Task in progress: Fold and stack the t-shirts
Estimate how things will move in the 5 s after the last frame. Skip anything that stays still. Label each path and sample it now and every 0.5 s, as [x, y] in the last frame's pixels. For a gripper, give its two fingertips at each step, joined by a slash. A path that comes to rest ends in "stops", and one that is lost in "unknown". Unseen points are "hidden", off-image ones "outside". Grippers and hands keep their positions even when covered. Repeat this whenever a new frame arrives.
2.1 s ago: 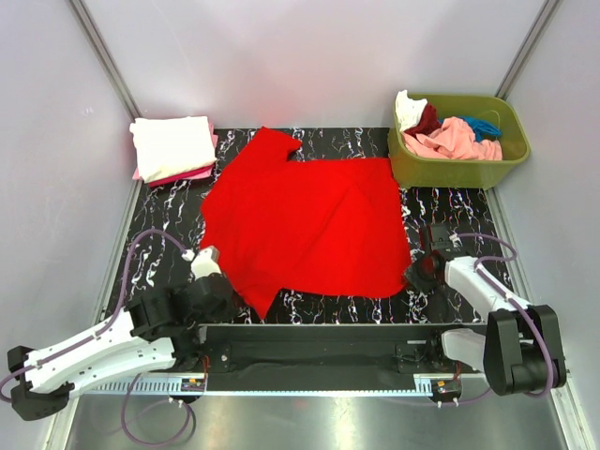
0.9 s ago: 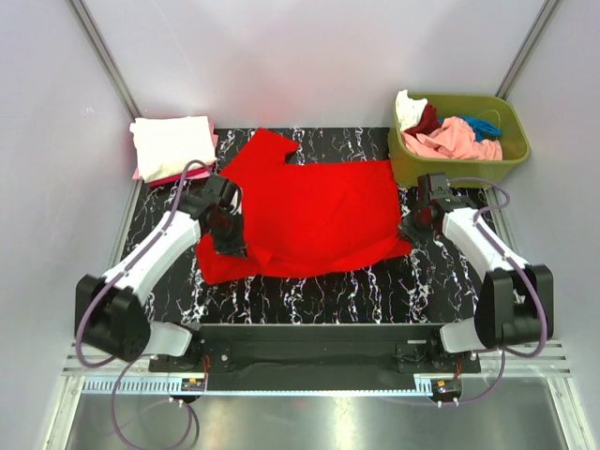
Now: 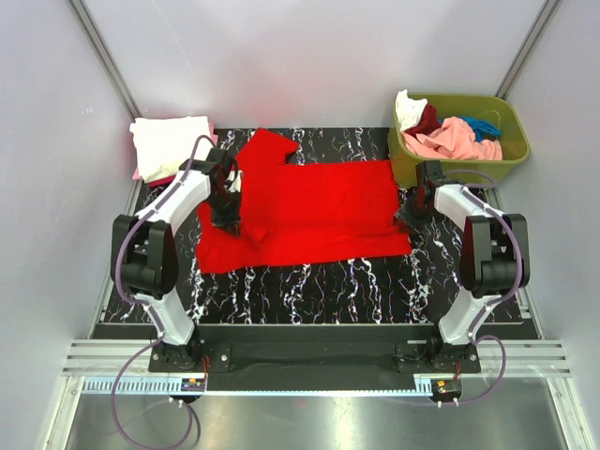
left gripper: [234, 234]/[239, 233] [208, 204]/[231, 199] [230, 241]/[244, 237] [245, 254]/[255, 252] [247, 206]/[256, 204] [227, 192]/[243, 190] [258, 233]/[268, 232] [237, 195]/[247, 192] [216, 196]/[231, 191] [213, 245]/[232, 239] [213, 263]/[230, 255]
right gripper: [393, 219]/[397, 225] [407, 185]/[426, 203] [351, 220]/[372, 232] [327, 241]/[347, 249] [325, 239]/[345, 249] [324, 239]/[345, 248] [324, 239]/[345, 248] [324, 239]/[345, 248] [324, 240]/[346, 249] [348, 232]/[370, 243] [374, 240]/[393, 255]

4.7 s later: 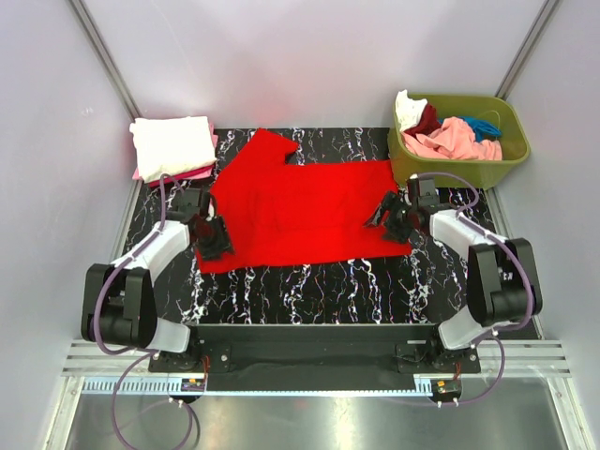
red t-shirt: [298, 209] [301, 215] [304, 220] [304, 220] [304, 220] [304, 220] [304, 220] [304, 220] [306, 220] [307, 236] [306, 244]
left gripper: [216, 260]/[233, 252] [212, 264]/[228, 256] [210, 277]/[231, 264] [218, 160]/[237, 154] [227, 165]/[243, 155] [200, 227]/[222, 215] [201, 273]/[219, 260] [203, 271]/[212, 261] [200, 260]/[204, 252] [197, 268]/[201, 262] [192, 251]/[209, 239]
right gripper: [366, 225]/[386, 238] [378, 248]/[396, 264] [388, 263]/[410, 281] [335, 247]/[361, 259] [319, 268]/[343, 277] [389, 246]/[413, 270] [406, 260]/[423, 283] [410, 266]/[420, 278] [414, 267]/[419, 272] [419, 267]/[424, 274] [410, 252]/[428, 274]

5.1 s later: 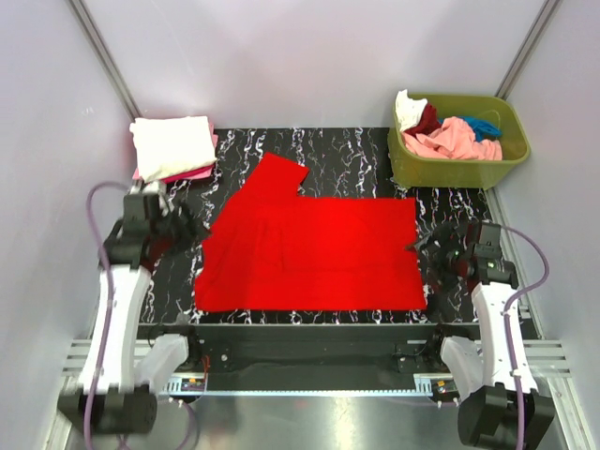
left gripper: [191, 246]/[211, 233] [214, 179]/[232, 167] [249, 162]/[261, 149] [259, 162]/[269, 156] [263, 167]/[268, 163] [263, 173]/[267, 170] [261, 181]/[265, 178] [260, 189]/[264, 186] [259, 195]/[262, 192] [251, 195]/[255, 192] [232, 205]/[236, 202]
right gripper: [407, 247]/[429, 274] [357, 251]/[379, 269] [340, 261]/[362, 275] [339, 259]/[361, 274] [342, 255]/[365, 271] [382, 219]/[400, 238] [409, 191]/[424, 210] [407, 192]/[421, 206] [405, 195]/[419, 209] [405, 203]/[415, 214] [402, 199]/[412, 208]

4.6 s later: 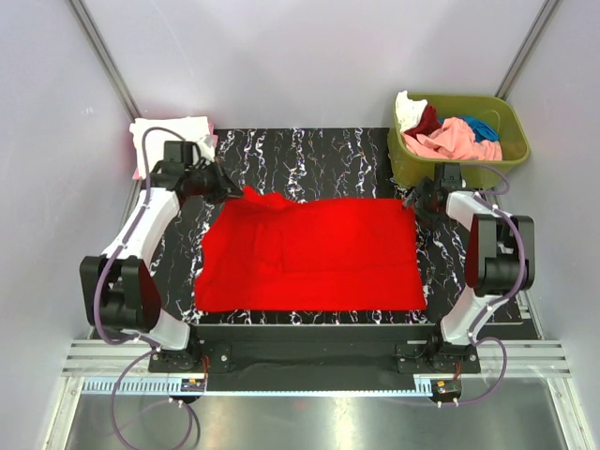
left gripper: [239, 197]/[243, 194] [229, 208]/[233, 205] [220, 218]/[223, 215] [215, 221]/[219, 219] [210, 224]/[214, 222] [207, 227]/[210, 224] [207, 228]/[210, 226] [203, 224]/[207, 221] [184, 217]/[188, 214] [176, 219]/[180, 216] [177, 220]/[181, 217]
right gripper: [403, 202]/[413, 212] [402, 198]/[411, 207] [401, 194]/[409, 202] [393, 195]/[402, 202] [385, 195]/[396, 202] [378, 196]/[389, 201] [376, 196]/[385, 201] [371, 194]/[379, 199] [364, 192]/[372, 197] [358, 180]/[369, 191] [357, 181]/[369, 191]

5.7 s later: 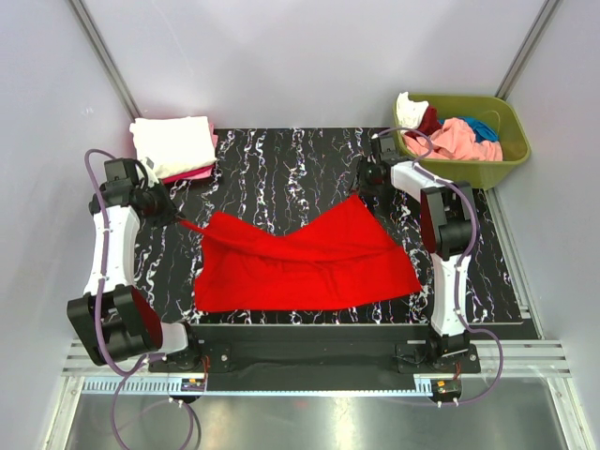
red t-shirt: [307, 263] [307, 263] [306, 263] [306, 253] [306, 251] [306, 248] [306, 261] [307, 262] [307, 262] [307, 261] [307, 255]
left gripper: [178, 221]/[182, 218] [179, 220]/[183, 217] [184, 205]/[188, 203] [210, 178]/[213, 175] [220, 185]/[224, 182] [231, 192]/[235, 188] [229, 220]/[233, 217] [223, 250]/[230, 246] [216, 274]/[233, 268] [222, 273]/[238, 268] [240, 255]/[252, 252]
right gripper: [352, 190]/[363, 197] [355, 193]/[363, 198] [360, 192]/[365, 196] [378, 181]/[382, 185] [391, 187]/[395, 191] [404, 193]/[408, 196] [409, 210]/[412, 214] [413, 212]/[420, 217] [410, 215]/[431, 231] [387, 220]/[406, 236] [361, 257]/[379, 265]

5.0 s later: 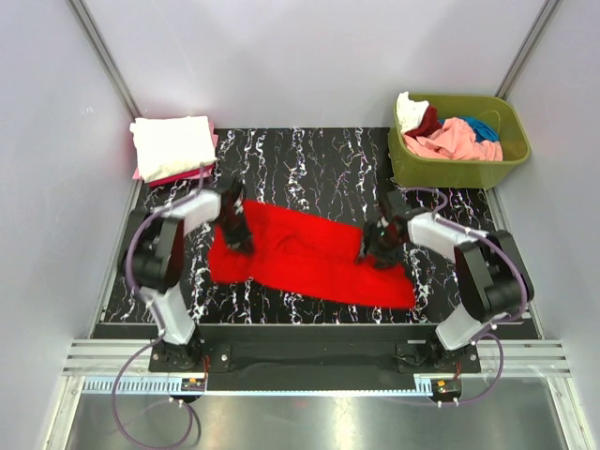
red t-shirt: [307, 255] [299, 239] [295, 240] [295, 240] [296, 233] [297, 225] stops
left gripper: [242, 253]/[253, 250] [281, 171]/[306, 156] [241, 171]/[263, 157] [249, 266]/[276, 254] [250, 264]/[278, 252] [247, 244]/[275, 232] [242, 276]/[268, 265] [243, 307]/[260, 297] [242, 312]/[254, 303] [245, 310]/[257, 302] [256, 306]/[261, 301]
right gripper: [359, 260]/[377, 267] [275, 281]/[302, 274] [317, 206]/[341, 207] [315, 190]/[339, 195] [312, 179]/[336, 187] [310, 169]/[336, 178] [334, 218]/[360, 225] [338, 297]/[355, 303] [328, 302]/[339, 308] [332, 305]/[339, 310] [334, 307]/[337, 311]

